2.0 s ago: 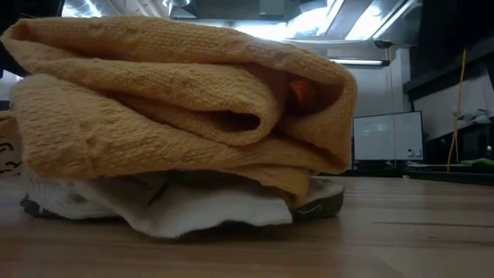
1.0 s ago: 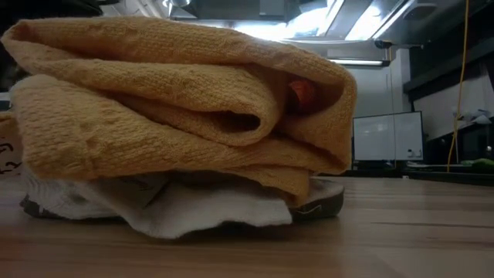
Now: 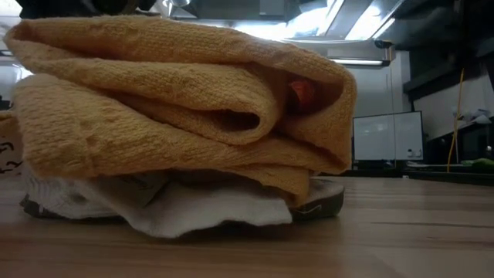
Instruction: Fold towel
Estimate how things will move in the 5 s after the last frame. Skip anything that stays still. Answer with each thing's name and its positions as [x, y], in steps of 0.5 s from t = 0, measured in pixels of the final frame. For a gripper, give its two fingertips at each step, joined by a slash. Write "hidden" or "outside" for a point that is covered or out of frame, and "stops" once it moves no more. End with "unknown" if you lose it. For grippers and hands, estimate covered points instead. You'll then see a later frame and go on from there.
yellow towel: [179, 104] [179, 104] [179, 104] [179, 105] [178, 106] [187, 105] [203, 101] [202, 97] [199, 92] [209, 74] [226, 47]
white towel: [176, 196] [176, 196] [176, 196] [176, 196] [176, 196] [182, 198] [190, 200] [191, 206] [193, 213] [189, 192] [179, 153]
dark gray patterned towel: [182, 207] [182, 207] [182, 207] [182, 207] [182, 207] [188, 209] [198, 212] [198, 215] [197, 219] [196, 213] [194, 200]
left gripper: [135, 112]/[120, 188] [139, 112]/[123, 189] [136, 111]/[121, 189] [122, 106]/[111, 189] [108, 100]/[100, 189] [107, 87]/[107, 192] [114, 85]/[114, 195] [118, 103]/[116, 196] [120, 137]/[116, 195] [121, 140]/[117, 176] [122, 115]/[119, 148]
right gripper: [392, 17]/[395, 46] [383, 50]/[387, 85] [384, 64]/[388, 97] [392, 62]/[393, 97] [401, 59]/[398, 97] [398, 100]/[405, 136] [373, 105]/[372, 169] [333, 112]/[334, 184] [314, 139]/[318, 189] [298, 145]/[301, 178] [273, 129]/[274, 158]

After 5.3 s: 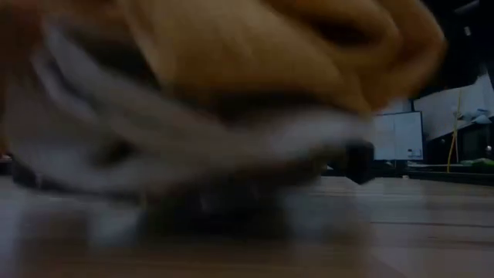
yellow towel: [235, 31] [167, 4] [174, 4] [212, 14] [220, 58] [218, 91] [213, 100] [210, 102] [212, 108] [215, 116] [218, 124]
white towel: [174, 130] [158, 27] [193, 15] [214, 40] [211, 82] hidden hidden hidden hidden hidden hidden
dark gray patterned towel: [193, 192] [194, 86] [220, 50] [224, 68] hidden hidden hidden hidden hidden hidden hidden
navy and white striped basket: hidden [221, 141] [221, 141] [221, 141] [223, 141] [222, 141] [217, 140] [218, 140] [223, 140] [228, 141] [233, 141]
left gripper: [123, 100]/[120, 131] [144, 26]/[140, 48] [189, 19]/[184, 35] [202, 42]/[197, 53] [203, 79]/[197, 87] [194, 111]/[188, 117] [185, 124]/[175, 131] [188, 114]/[166, 126] [189, 91]/[170, 104] [191, 73]/[180, 84] [205, 86]/[192, 102]
right gripper: [259, 120]/[259, 147] [226, 48]/[226, 70] [220, 19]/[220, 35] [218, 27]/[218, 39] [226, 70]/[228, 81] [226, 103]/[230, 112] [224, 108]/[228, 117] [224, 109]/[228, 117] [227, 113]/[231, 120] [231, 118]/[235, 124] [233, 119]/[238, 125]

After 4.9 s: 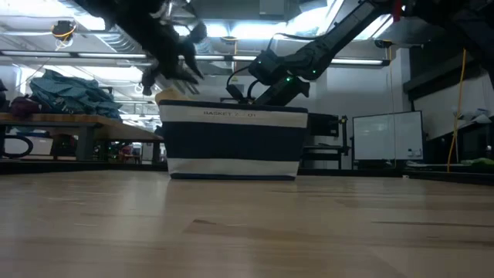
yellow towel: [218, 124] hidden hidden [238, 131] [238, 131] hidden hidden hidden hidden hidden hidden
navy and white striped basket: [233, 141] [232, 141] [233, 141] [245, 141] [252, 142] [252, 142] [258, 142] [260, 142] [257, 142] [253, 142] [252, 142]
left gripper: [204, 79]/[192, 96] [211, 117]/[193, 127] [213, 117]/[195, 127] [218, 113]/[197, 124] [210, 94]/[190, 109] [192, 66]/[181, 76] [179, 61]/[173, 67] outside outside outside outside
right gripper: [233, 119]/[238, 125] [232, 118]/[237, 125] [233, 106]/[246, 114] [231, 95]/[239, 102] [227, 93]/[234, 102] [235, 113]/[246, 122] [250, 128]/[263, 135] outside outside outside outside

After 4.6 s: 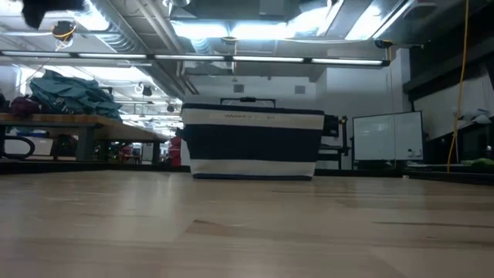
left gripper: outside outside outside [131, 56]/[135, 66] [134, 62]/[136, 70] [136, 68]/[137, 75] [136, 68]/[137, 75] [136, 68]/[137, 75] [133, 65]/[136, 73] [130, 62]/[134, 70] [127, 59]/[132, 67]
right gripper: outside outside outside [364, 79]/[357, 92] [368, 110]/[364, 121] [371, 141]/[370, 150] [381, 153]/[383, 159] [377, 127]/[376, 137] [380, 110]/[376, 121] [384, 97]/[378, 109] [388, 83]/[381, 97]

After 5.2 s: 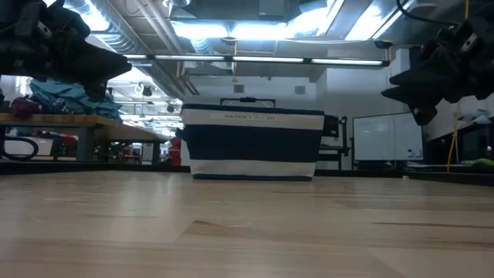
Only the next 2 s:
right gripper: [389, 80]/[381, 93] [392, 67]/[382, 80] [394, 59]/[384, 73] stops

